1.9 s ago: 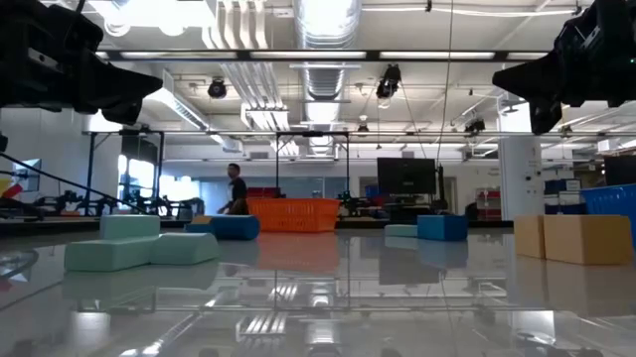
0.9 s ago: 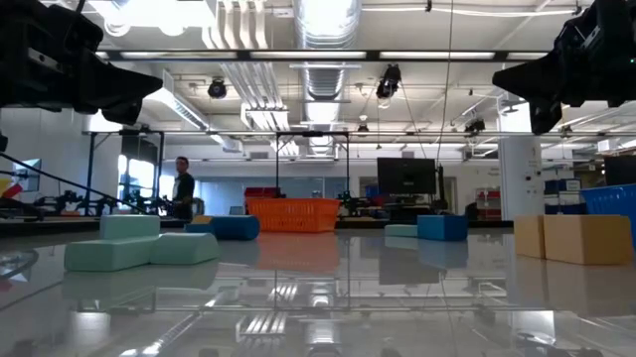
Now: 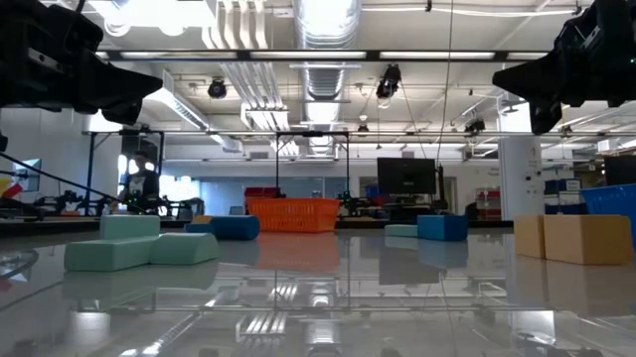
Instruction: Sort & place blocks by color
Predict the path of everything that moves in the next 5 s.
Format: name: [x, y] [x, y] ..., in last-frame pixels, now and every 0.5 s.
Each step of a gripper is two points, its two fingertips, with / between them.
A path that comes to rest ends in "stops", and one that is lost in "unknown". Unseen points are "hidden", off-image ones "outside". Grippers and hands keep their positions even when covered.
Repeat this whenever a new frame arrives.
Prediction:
blue rectangular block: [442, 227] [442, 227] [442, 227] [442, 227] [442, 227] [442, 227] [442, 227] [442, 227] [442, 227] [442, 227] [433, 217]
robot's left gripper: [156, 93]/[156, 93] [158, 97]/[158, 97] [158, 31]/[158, 31] [161, 23]/[161, 23] outside outside [160, 4]/[160, 4] stops
robot's right gripper: [493, 90]/[493, 90] [493, 89]/[493, 89] [492, 90]/[492, 90] [489, 103]/[489, 103] [463, 75]/[463, 75] [418, 70]/[418, 70] [423, 107]/[423, 107] [434, 154]/[442, 156] [431, 197]/[460, 195] [434, 227]/[460, 222] [440, 228]/[452, 226]

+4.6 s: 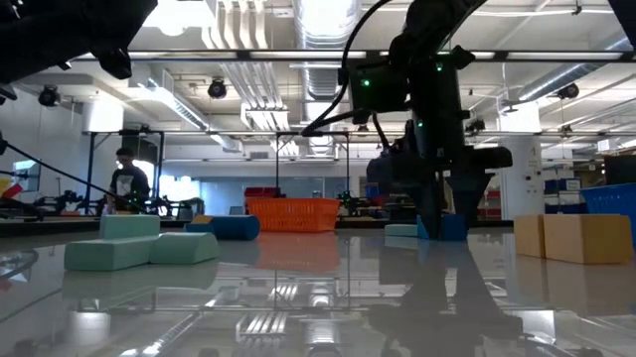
blue rectangular block: [442, 227] [430, 214] [393, 166] [362, 134] [312, 151] hidden hidden hidden hidden hidden hidden
robot's left gripper: [162, 7]/[162, 7] [162, 8]/[162, 8] [162, 9]/[162, 9] [161, 6]/[161, 6] [162, 8]/[162, 8] [162, 8]/[162, 8] [163, 10]/[163, 10] [163, 10]/[163, 10] [166, 14]/[166, 14] [187, 55]/[187, 55] [213, 90]/[213, 90]
robot's right gripper: [435, 231]/[459, 226] [439, 226]/[451, 224] [396, 163]/[407, 164] [364, 132]/[373, 133] [317, 148]/[324, 150] [311, 177]/[316, 177] [305, 191]/[310, 191] [297, 188]/[306, 188] [292, 125]/[299, 128] [318, 71]/[320, 76] [371, 25]/[370, 30]

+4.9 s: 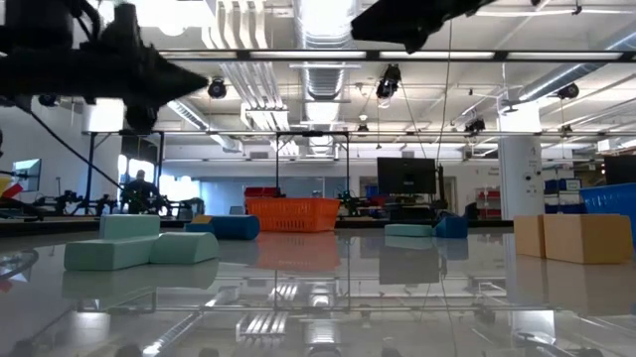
mint green block: [130, 232] [130, 232] [130, 232] [130, 232] [130, 232] [126, 232] [119, 232] [113, 233] [107, 228] [110, 192] [58, 69]
robot's left gripper: [207, 85]/[207, 85] [250, 102]/[250, 102] [201, 129]/[201, 129] [157, 137]/[157, 137] [108, 188]/[127, 187] [109, 211]/[143, 214] [112, 221]/[142, 222] [107, 233]/[126, 235] [120, 227]/[123, 227] [145, 198]/[145, 198] [85, 67]/[85, 67]
robot's right gripper: [360, 26]/[360, 32] [393, 3]/[392, 6] [403, 5]/[402, 7] outside outside outside outside stops

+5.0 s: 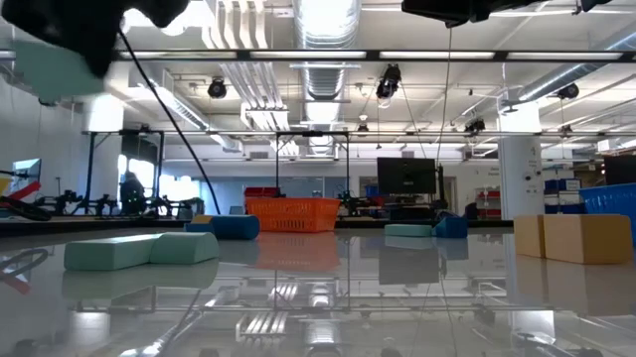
yellow block: [537, 236] [537, 236] [537, 236] [537, 236] [537, 236] [537, 236] [537, 236] [537, 236] [537, 236] [530, 235] [523, 234]
robot's left gripper: [85, 67]/[85, 67] outside outside outside outside [175, 58]/[170, 54] [230, 33]/[228, 33] outside outside stops
robot's right gripper: [407, 2]/[406, 4] [407, 2]/[406, 4] [407, 2]/[406, 4] [407, 2]/[406, 4] [407, 2]/[406, 4] [407, 4]/[405, 7] [403, 13]/[402, 18] [503, 141]/[498, 140] [537, 178]/[520, 178] [543, 211]/[511, 205] [517, 200]/[492, 195]

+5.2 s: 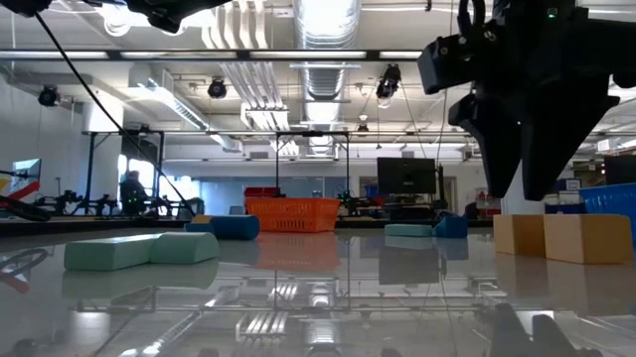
yellow block: [521, 234] [514, 214] [507, 194] [513, 167] [575, 132] [634, 170] hidden hidden hidden hidden hidden
robot's left gripper: outside outside outside outside outside outside outside [231, 17]/[231, 9] [236, 102]/[237, 99] [210, 173]/[209, 173] [239, 196]/[224, 201]
robot's right gripper: [527, 194]/[498, 193] [524, 222]/[499, 217] [518, 229]/[506, 226] [519, 161]/[515, 162] [582, 129]/[590, 132] outside outside [540, 122]/[553, 131] [448, 64]/[451, 72] [413, 23]/[412, 30] [422, 40]/[419, 48]

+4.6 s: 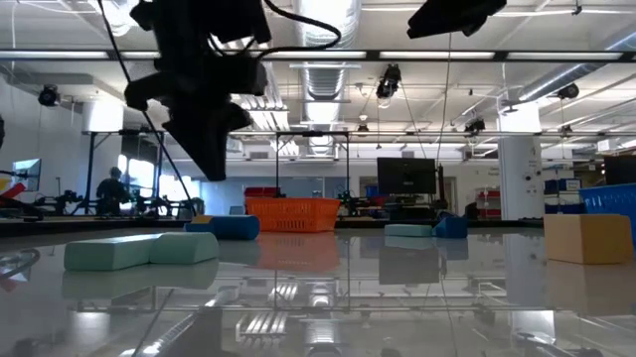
blue cylinder block: [235, 227] [233, 225] [232, 224] [231, 222] [266, 183] [296, 158] [303, 184] hidden hidden hidden hidden
robot's left gripper: [218, 178]/[215, 178] [247, 197]/[231, 202] [244, 227]/[227, 234] [242, 223]/[233, 227] [288, 162]/[280, 165] [303, 155]/[300, 159] [307, 182]/[304, 188] [308, 155]/[306, 161] [316, 65]/[314, 61] [283, 32]/[281, 21] [266, 39]/[268, 33]
robot's right gripper: [414, 26]/[413, 33] [423, 36]/[420, 45] [425, 37]/[422, 45] [426, 42]/[423, 50] [427, 44]/[423, 51] [428, 42]/[424, 48] [430, 42]/[426, 47] [430, 41]/[426, 48] [430, 42]/[426, 49] [419, 43]/[423, 54] [393, 83]/[404, 92]

